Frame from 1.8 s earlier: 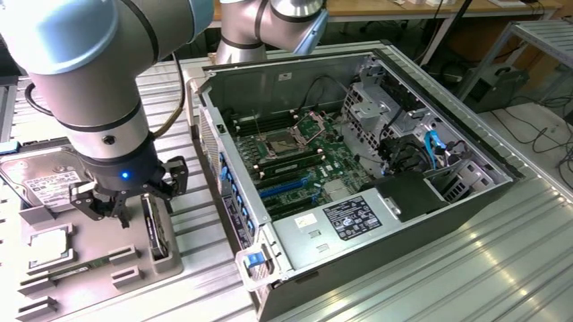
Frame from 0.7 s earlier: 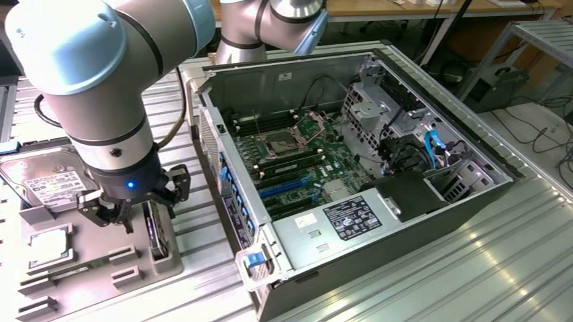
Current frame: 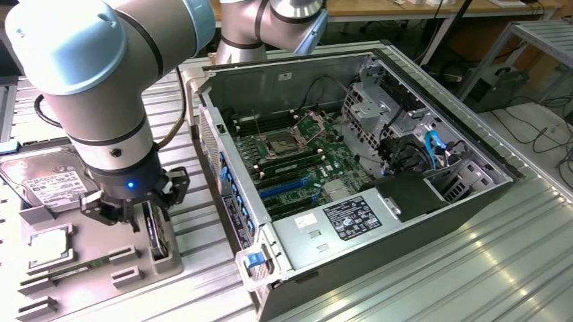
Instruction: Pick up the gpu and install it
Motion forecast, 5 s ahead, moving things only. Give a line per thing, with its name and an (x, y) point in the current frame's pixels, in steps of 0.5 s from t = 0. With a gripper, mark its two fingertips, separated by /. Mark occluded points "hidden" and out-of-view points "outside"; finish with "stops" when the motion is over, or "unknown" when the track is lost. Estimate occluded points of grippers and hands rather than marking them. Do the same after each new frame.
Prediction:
gripper: (166, 217)/(138, 226) (165, 218)/(141, 226) (165, 218)/(142, 226) (163, 219)/(145, 225) (161, 220)/(148, 224) (161, 220)/(149, 224) (161, 220)/(149, 224) (160, 219)/(148, 223) (159, 215)/(147, 219) (158, 212)/(145, 216) (157, 208)/(144, 212)

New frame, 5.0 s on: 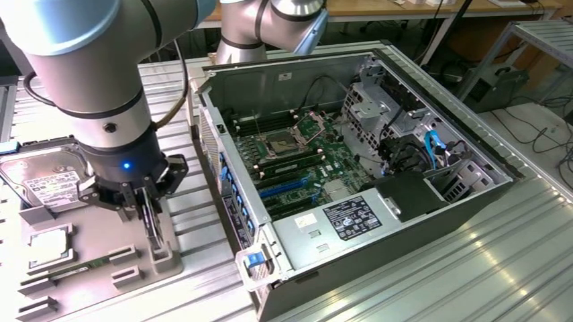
graphics card: (149, 218) (148, 216) (147, 214) (146, 211) (145, 209) (143, 204) (141, 199) (139, 197) (138, 193) (135, 186) (132, 178)
gripper: (157, 208)/(144, 212) (156, 205)/(143, 210) (155, 205)/(142, 209) (154, 202)/(141, 206) (153, 199)/(140, 203) (152, 194)/(138, 198) (150, 190)/(136, 194) (150, 189)/(135, 193) (148, 185)/(134, 189) (146, 179)/(131, 183) (144, 171)/(128, 175)

